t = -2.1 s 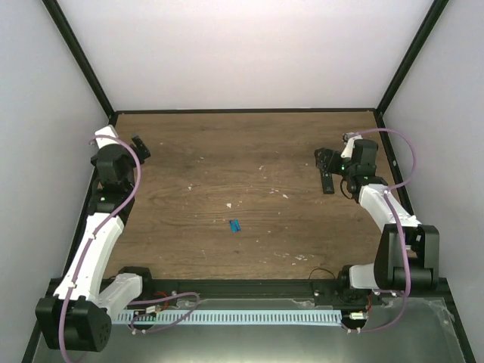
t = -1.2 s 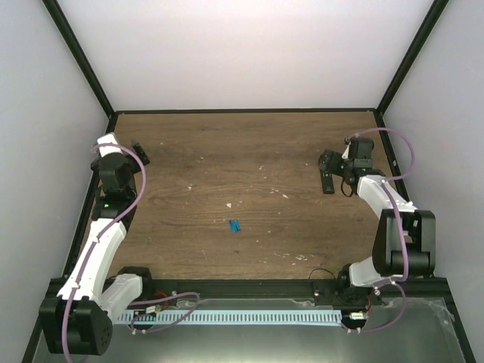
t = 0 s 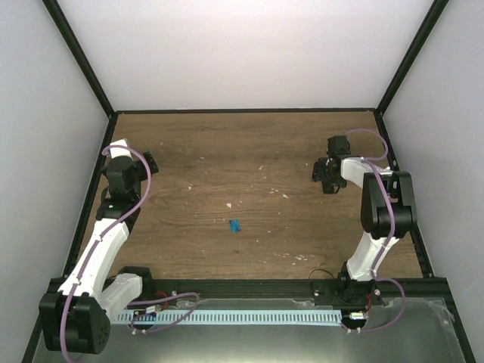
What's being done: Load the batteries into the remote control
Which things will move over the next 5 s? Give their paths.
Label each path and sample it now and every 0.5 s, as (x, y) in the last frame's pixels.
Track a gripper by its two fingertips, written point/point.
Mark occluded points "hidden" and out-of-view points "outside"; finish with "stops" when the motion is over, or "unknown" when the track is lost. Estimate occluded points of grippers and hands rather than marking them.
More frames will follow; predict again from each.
black remote control: (326, 178) (326, 178) (324, 178) (302, 181) (275, 185) (247, 190) (236, 191) (231, 196) (229, 205) stops
robot's left gripper: (118, 159)/(146, 150) (117, 161)/(145, 151) (117, 161)/(144, 152) (118, 162)/(145, 153) (121, 165)/(148, 156) (142, 176)/(164, 165) (171, 173)/(191, 163) (181, 166)/(199, 157) (178, 165)/(196, 154) stops
robot's right gripper: (315, 176)/(335, 180) (318, 178)/(334, 181) (321, 178)/(331, 181) (301, 180)/(310, 181) (254, 189)/(263, 187) (244, 194)/(252, 191) (234, 194)/(243, 191) (223, 191)/(233, 186) (224, 199)/(240, 190) (230, 210)/(247, 198) (234, 214)/(248, 202)

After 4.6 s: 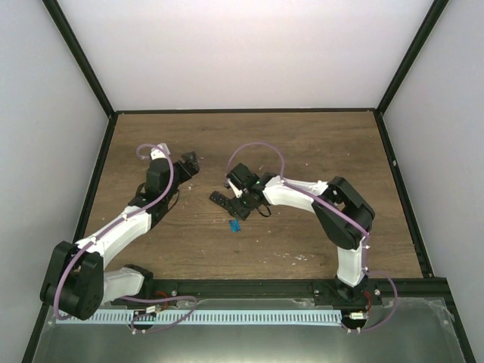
black remote control: (229, 206) (229, 206) (228, 206) (230, 204) (230, 199) (222, 183) (218, 180) (217, 177) (216, 176) (214, 173) (220, 175)
robot's left gripper: (176, 164)/(194, 154) (175, 165)/(194, 155) (175, 166)/(194, 155) (176, 168)/(194, 157) (184, 174)/(199, 161) (193, 173)/(205, 160) (199, 169)/(208, 159) (206, 165)/(208, 163) (211, 164)/(212, 163) (208, 159)/(208, 159) (215, 159)/(215, 159)
robot's right gripper: (231, 212)/(247, 200) (235, 215)/(249, 203) (235, 214)/(244, 206) (235, 213)/(242, 207) (234, 207)/(242, 201) (225, 193)/(232, 188) (218, 189)/(226, 184) (218, 187)/(226, 182) (215, 185)/(230, 177) (232, 176)/(252, 166) (223, 191)/(233, 181)

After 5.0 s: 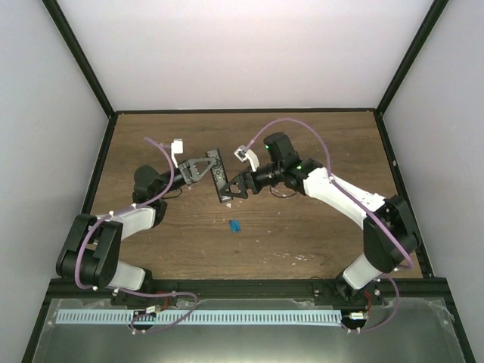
black remote control: (220, 175) (220, 175) (220, 175) (220, 175) (220, 175) (231, 174) (226, 185) (230, 181) (229, 178) (226, 175) (224, 174)
robot's left gripper: (215, 159)/(215, 159) (216, 159)/(216, 159) (216, 160)/(216, 160) (216, 159)/(216, 160) (217, 158)/(216, 160) (199, 150)/(205, 148) (189, 155)/(198, 141) (196, 166)/(200, 152) (208, 170)/(211, 157) (210, 169)/(212, 161) (207, 168)/(209, 164)
robot's right gripper: (223, 191)/(232, 182) (218, 198)/(222, 193) (218, 195)/(220, 193) (219, 194)/(220, 193) (219, 193)/(220, 192) (231, 190)/(232, 188) (236, 188)/(238, 186) (243, 179)/(245, 176) (238, 176)/(239, 173) (237, 171)/(238, 169) (238, 171)/(238, 169)

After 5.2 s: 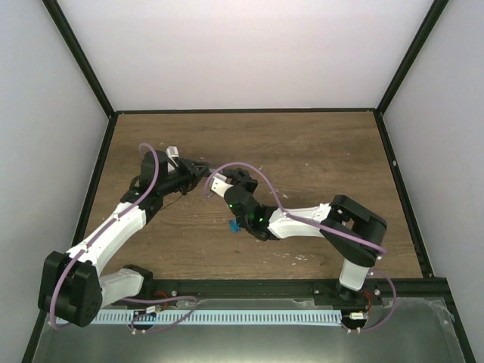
black remote control: (223, 174) (222, 173) (221, 173) (217, 180) (221, 190) (220, 192) (219, 191) (215, 186) (209, 178) (207, 177) (203, 176)
black battery cover: (238, 176) (237, 176) (236, 176) (232, 184) (234, 197) (234, 199) (233, 198) (236, 204) (244, 221) stops
robot's left gripper: (207, 168)/(208, 165) (207, 166)/(208, 165) (204, 165)/(205, 164) (208, 169)/(209, 169) (213, 177)/(213, 177) (213, 180)/(213, 180) (211, 180)/(212, 180) (207, 176)/(208, 176) (198, 166)/(198, 166) (195, 165)/(196, 164) (188, 162)/(189, 162)
robot's right gripper: (237, 171)/(238, 169) (237, 170)/(238, 167) (230, 192)/(241, 168) (235, 200)/(250, 172) (237, 214)/(243, 190) (239, 208)/(242, 197) (238, 209)/(241, 198) (236, 205)/(239, 193) (245, 215)/(248, 203) (250, 212)/(253, 198) (235, 213)/(243, 197)

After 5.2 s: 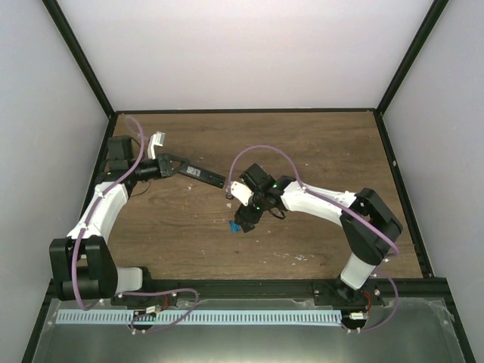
robot's right gripper: (237, 220)/(246, 205) (240, 228)/(248, 214) (240, 232)/(249, 218) (241, 228)/(247, 218) (241, 227)/(248, 217) (242, 225)/(250, 213) (241, 229)/(248, 217) (242, 230)/(249, 219) (242, 230)/(249, 219) (245, 226)/(252, 216) (244, 219)/(252, 209)

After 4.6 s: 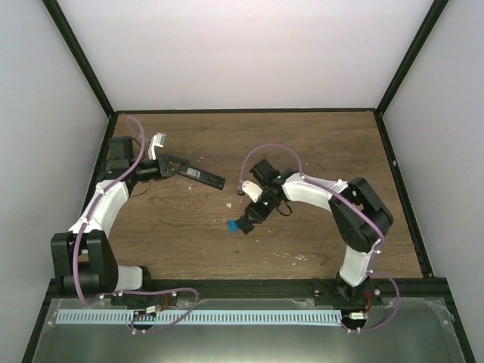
black battery cover: (245, 225) (245, 225) (245, 225) (245, 225) (247, 225) (247, 224) (248, 222) (252, 218) (256, 212) stops
robot's right gripper: (248, 220)/(255, 211) (242, 224)/(249, 213) (242, 230)/(249, 219) (241, 233)/(248, 222) (241, 233)/(248, 222) (241, 231)/(248, 220) (243, 228)/(249, 218) (247, 221)/(251, 216) (255, 215)/(256, 214) (256, 215)/(259, 212) (257, 214)/(264, 207)

